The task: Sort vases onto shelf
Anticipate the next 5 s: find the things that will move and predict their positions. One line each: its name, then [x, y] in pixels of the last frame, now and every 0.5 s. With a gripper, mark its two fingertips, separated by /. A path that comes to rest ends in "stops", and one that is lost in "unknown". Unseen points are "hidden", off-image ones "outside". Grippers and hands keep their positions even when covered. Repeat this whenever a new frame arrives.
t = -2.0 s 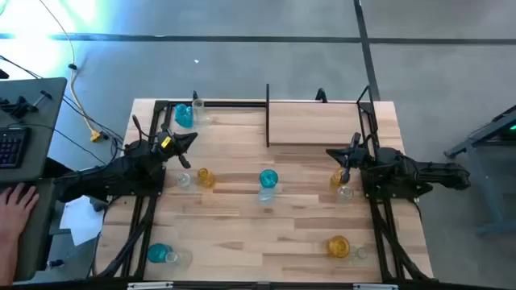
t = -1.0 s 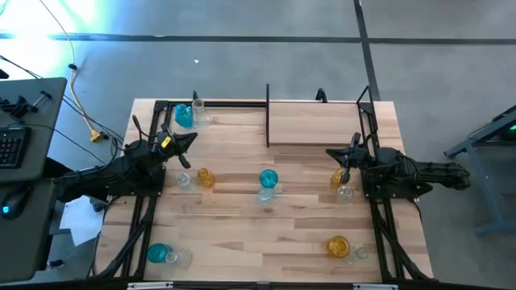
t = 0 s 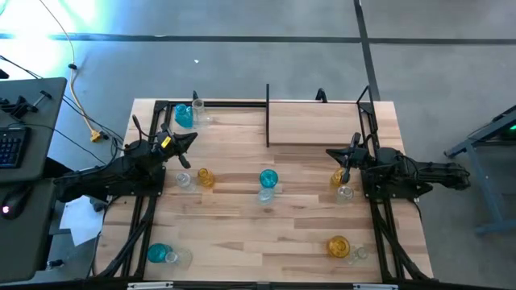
robot's right gripper: [326, 151]/[326, 151] [327, 148]/[327, 148] [333, 142]/[333, 142] [326, 144]/[326, 144] [321, 142]/[321, 142] [308, 149]/[308, 149] [321, 174]/[321, 174] [340, 227]/[345, 221] [363, 245]/[371, 240] [363, 251]/[371, 246] [364, 254]/[371, 248]

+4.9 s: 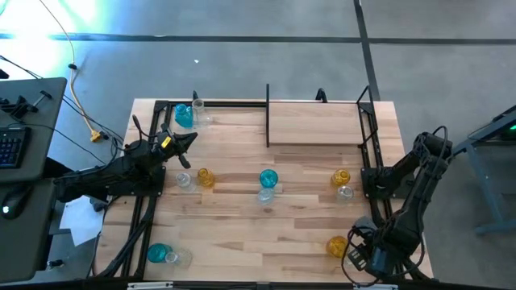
small clear glass vase: hidden hidden hidden hidden [298, 171] [333, 122] [341, 125] stops
robot's right gripper: [364, 254]/[372, 248] [366, 251]/[368, 249] [369, 251]/[369, 251] [360, 229]/[360, 229] [326, 171]/[326, 170] [340, 121]/[340, 121] [346, 120]/[346, 120] [346, 120]/[347, 119] [345, 120]/[351, 118] [346, 110]/[354, 108] [342, 115]/[343, 114]

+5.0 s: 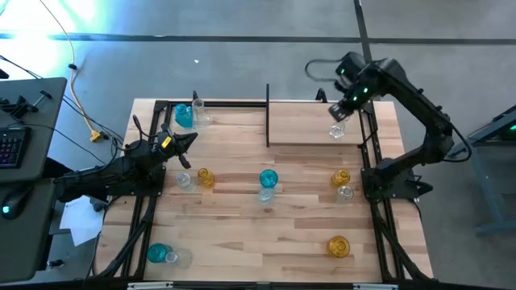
robot's right gripper: [342, 115]/[343, 114] [338, 139]/[338, 139] [311, 137]/[311, 137] [310, 139]/[310, 139] [313, 137]/[313, 137] [314, 137]/[314, 137] [316, 134]/[316, 133] [323, 138]/[323, 138] [336, 131]/[336, 131] [340, 123]/[340, 123] [339, 120]/[339, 120]

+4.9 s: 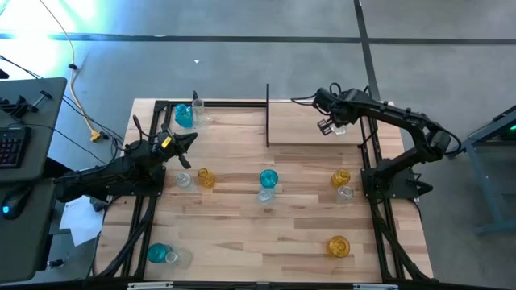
small clear glass vase: [339, 126] [339, 126] [341, 123] [343, 121] [343, 121] [343, 121] [344, 119] [345, 116] [345, 116] hidden hidden
robot's right gripper: [341, 119]/[341, 119] [342, 128]/[342, 128] [346, 119]/[346, 119] [347, 121]/[347, 121] [348, 114]/[348, 114] [352, 118]/[352, 118] [350, 117]/[350, 117] [353, 113]/[353, 113] [352, 118]/[352, 118] [351, 120]/[351, 120] [353, 113]/[353, 113]

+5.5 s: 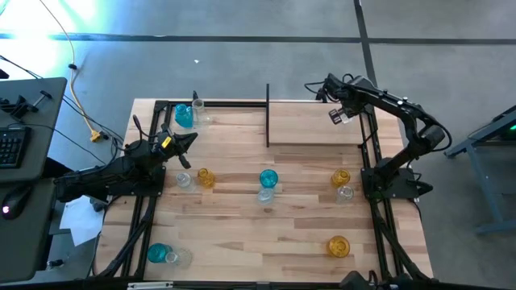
robot's right gripper: [355, 112]/[355, 112] [349, 112]/[349, 112] [348, 108]/[348, 108] [350, 112]/[350, 112] [352, 108]/[352, 108] [351, 106]/[351, 106] [352, 105]/[352, 105] [352, 105]/[352, 105] [307, 122]/[307, 122] [283, 144]/[283, 144] [277, 166]/[278, 161]

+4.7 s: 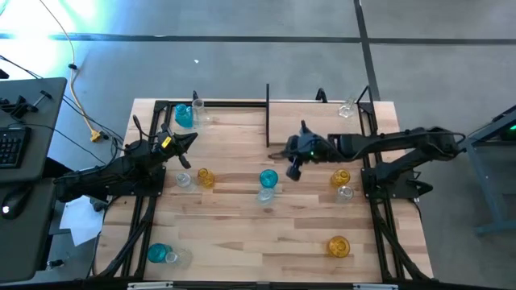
teal glass vase: [184, 116] [184, 116] [184, 116] [184, 116] [184, 116] [184, 116] [184, 116] [184, 116] [181, 117] [178, 129] [188, 132]
robot's left gripper: [197, 134]/[197, 134] [197, 134]/[197, 134] [197, 134]/[197, 134] [192, 126]/[192, 126] [192, 126]/[192, 126] [187, 119]/[187, 119] [185, 115]/[185, 116] [179, 111]/[184, 116] [179, 113]/[181, 115] [172, 121]/[172, 122] [184, 127]/[184, 128]
robot's right gripper: [281, 156]/[281, 155] [274, 167]/[276, 158] [267, 160]/[267, 160] [268, 143]/[268, 143] [268, 143]/[268, 143] [268, 143]/[268, 143] [269, 144]/[269, 144] [272, 148]/[272, 148] stops

